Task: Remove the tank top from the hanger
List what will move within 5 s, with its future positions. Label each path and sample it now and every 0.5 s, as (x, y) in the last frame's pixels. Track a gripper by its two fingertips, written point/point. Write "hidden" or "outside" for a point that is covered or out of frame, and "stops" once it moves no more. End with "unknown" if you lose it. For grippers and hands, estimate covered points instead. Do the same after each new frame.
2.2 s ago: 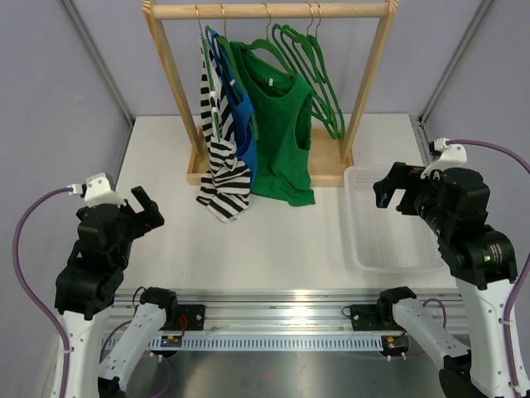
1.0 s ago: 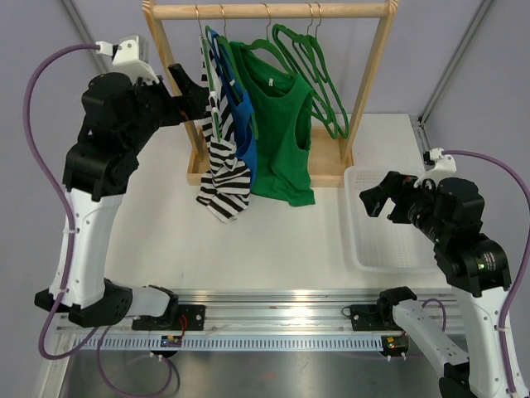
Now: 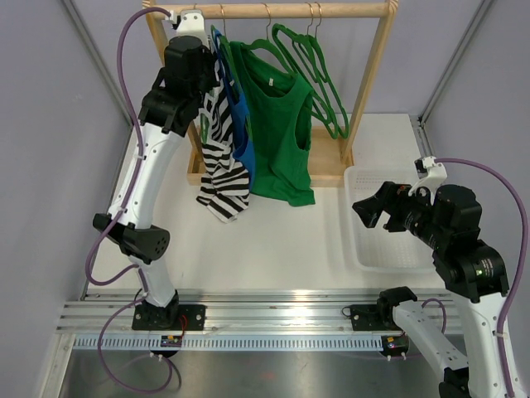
black-and-white striped tank top: (223, 153) (216, 143) (196, 168) (209, 222) (231, 248) (232, 248) (236, 245) (237, 240) (239, 234) (236, 235) (236, 227)
green hanger: (205, 83) (192, 81) (176, 131) (203, 215) (230, 255) (231, 252) (232, 252) (228, 252) (231, 214) (198, 132) (155, 91)
robot's left gripper: (205, 67)/(205, 67) (191, 58)/(192, 58) (171, 105)/(172, 105) (209, 217)/(209, 217) (229, 244)/(229, 244) (230, 239)/(230, 239) (230, 241)/(230, 241) (225, 245)/(226, 245) (212, 219)/(212, 219) (194, 170)/(194, 171) (157, 134)/(158, 134)
robot's right gripper: (355, 204)/(381, 204) (353, 205)/(379, 205) (346, 201)/(370, 199) (299, 205)/(312, 203) (264, 221)/(283, 219) (266, 226)/(275, 225) (287, 222)/(287, 222) (298, 217)/(298, 217) (287, 222)/(287, 222) (291, 240)/(291, 240) (306, 240)/(306, 240)

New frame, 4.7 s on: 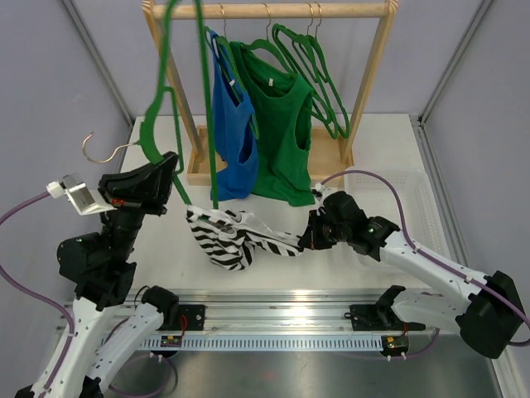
black-and-white striped tank top: (234, 237) (241, 233) (260, 260) (274, 277) stops
green hanger: (181, 99) (155, 97) (163, 124) (172, 152) (183, 132) (191, 91) (200, 70) (197, 68) (193, 88) (188, 95) (183, 78)
green hanger: (234, 79) (234, 79) (234, 79) (234, 79) (234, 79) (234, 79) (233, 79) (224, 78) (229, 76) stops
robot's left gripper: (174, 152)/(174, 152) (161, 135)/(162, 136) (201, 164)/(201, 164) (160, 171)/(160, 171) (185, 132)/(186, 132) (188, 86)/(188, 86) (200, 65)/(200, 65) (196, 63)/(197, 63) (189, 72)/(190, 72) (190, 90)/(191, 91) (175, 65)/(176, 65)
robot's right gripper: (301, 243)/(301, 243) (305, 240)/(305, 240) (306, 245)/(306, 245) (314, 231)/(314, 231) (281, 249)/(303, 235) (297, 252)/(319, 238) (295, 263)/(314, 248) (292, 264)/(310, 250) stops

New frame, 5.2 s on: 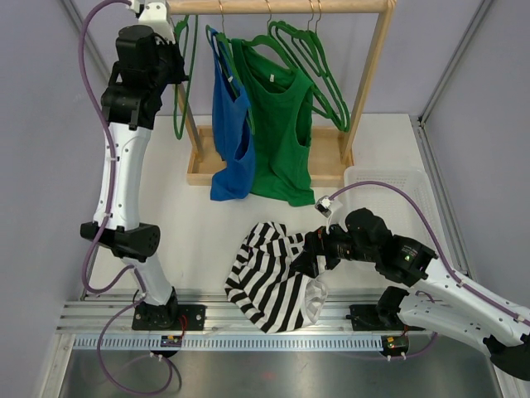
black-and-white striped tank top: (276, 279) (276, 279) (276, 279) (276, 279) (276, 279) (276, 279) (284, 262) (322, 199) (391, 191) (385, 220) (384, 224)
green hanger: (183, 68) (191, 60) (192, 65) (191, 72) stops
robot's left gripper: (180, 60)/(181, 60) (187, 51)/(188, 51) (190, 58)/(191, 58) (166, 67)/(197, 64) (133, 135)/(169, 125) (139, 201)/(172, 193) (143, 203)/(176, 196) (144, 203)/(177, 197) (144, 203)/(177, 197) (148, 196)/(179, 188) (161, 153)/(194, 148)
robot's right gripper: (291, 265)/(308, 251) (292, 266)/(309, 251) (292, 266)/(309, 251) (291, 265)/(308, 251) (272, 260)/(295, 247) (268, 268)/(287, 255) (283, 242)/(283, 242) (343, 161)/(343, 161) (397, 165)/(397, 165) (378, 200)/(400, 202) (379, 185)/(412, 193)

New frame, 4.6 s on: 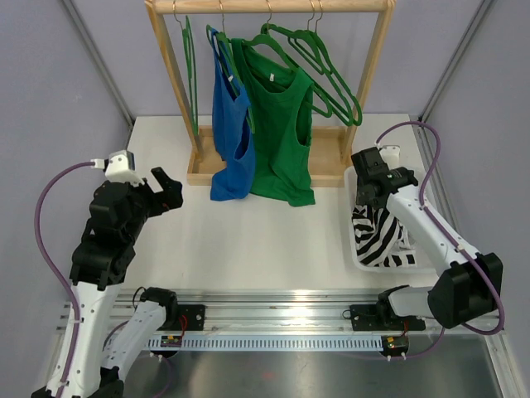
blue tank top: (233, 131) (233, 131) (233, 131) (231, 132) (227, 131) (227, 129) (226, 129) (225, 128) (221, 131) (212, 141) (215, 188)
green hanger: (232, 75) (232, 75) (232, 75) (228, 76) (220, 75) (215, 75) (216, 75) (214, 75) (208, 82) (198, 103) (209, 178)
robot's left gripper: (149, 191)/(180, 183) (167, 140)/(202, 135) (202, 83)/(236, 80) (218, 66)/(231, 64) (215, 59)/(221, 58) (209, 59)/(218, 57) (212, 62)/(217, 61) (214, 62)/(215, 62) (206, 55)/(207, 55) (195, 86)/(197, 86) (203, 179)/(204, 179)
robot's right gripper: (373, 200)/(404, 203) (373, 182)/(406, 190) (341, 197)/(367, 196) (335, 209)/(358, 206) (333, 211)/(356, 209) (334, 212)/(356, 209) (334, 212)/(356, 209) (334, 212)/(356, 209) (334, 212)/(356, 209) (332, 213)/(354, 209) (310, 204)/(324, 200)

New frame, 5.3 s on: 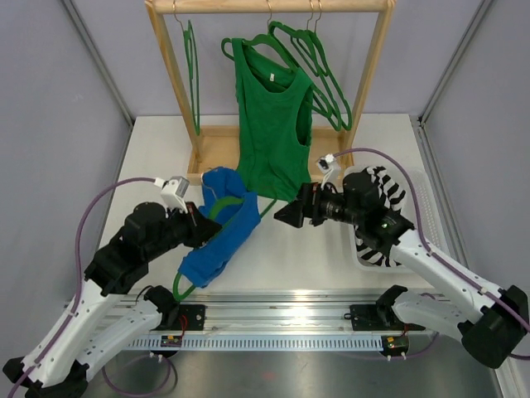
blue tank top: (221, 226) (226, 234) (227, 234) (224, 234) (226, 234) (229, 232) (235, 228) (231, 227) (236, 235) (263, 257) (272, 256)
green hanger: (222, 236) (228, 246) (229, 246) (224, 245) (227, 243) (228, 243) (230, 238) (225, 212) (206, 101) (185, 94) (189, 119)
robot's left gripper: (220, 226)/(221, 226) (231, 240)/(232, 240) (230, 240)/(231, 240) (226, 239)/(226, 239) (228, 236)/(229, 236) (226, 236)/(227, 236) (227, 244)/(227, 244) (213, 225)/(214, 225) (204, 130)/(205, 131) (176, 108)/(177, 108) (177, 134)/(178, 134)
robot's right gripper: (276, 215)/(292, 210) (254, 217)/(268, 214) (267, 213)/(267, 213) (249, 219)/(271, 214) (249, 218)/(261, 216) (263, 215)/(263, 215) (295, 204)/(295, 204) (280, 228)/(280, 228) (290, 262)/(290, 262) (314, 245)/(318, 242) (310, 242)/(335, 233)

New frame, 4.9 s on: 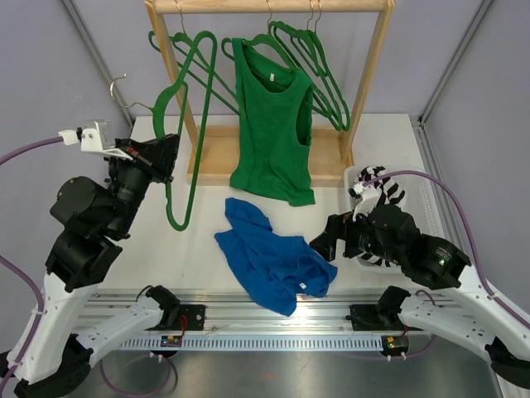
green hanger: (197, 70) (197, 70) (197, 70) hidden (192, 71) (192, 71) (194, 71) (191, 71) (187, 71) (186, 72) (190, 73)
blue tank top: (272, 256) (272, 256) (272, 256) (272, 256) (272, 256) (272, 256) (272, 256) (272, 256) (272, 256) (282, 248) (319, 221)
green hanger: (182, 124) (208, 105) (230, 95) (216, 86) (205, 72) (207, 66) (209, 65) (207, 71) stops
robot's left gripper: (177, 134)/(178, 134) (198, 100)/(200, 100) (225, 89)/(226, 89) (210, 89)/(211, 89) (199, 62)/(200, 62) (206, 51)/(208, 51) (208, 57)/(209, 57) (188, 62)/(212, 60) (149, 109)/(185, 102) (139, 189)/(173, 182) (135, 204)/(169, 196)
robot's right gripper: (311, 243)/(335, 233) (309, 242)/(334, 233) (309, 242)/(334, 233) (302, 245)/(327, 236) (297, 251)/(321, 242) (289, 257)/(310, 246) (285, 259)/(304, 247) (279, 258)/(299, 247) (264, 264)/(287, 250) (279, 254)/(279, 254) (326, 196)/(326, 196)

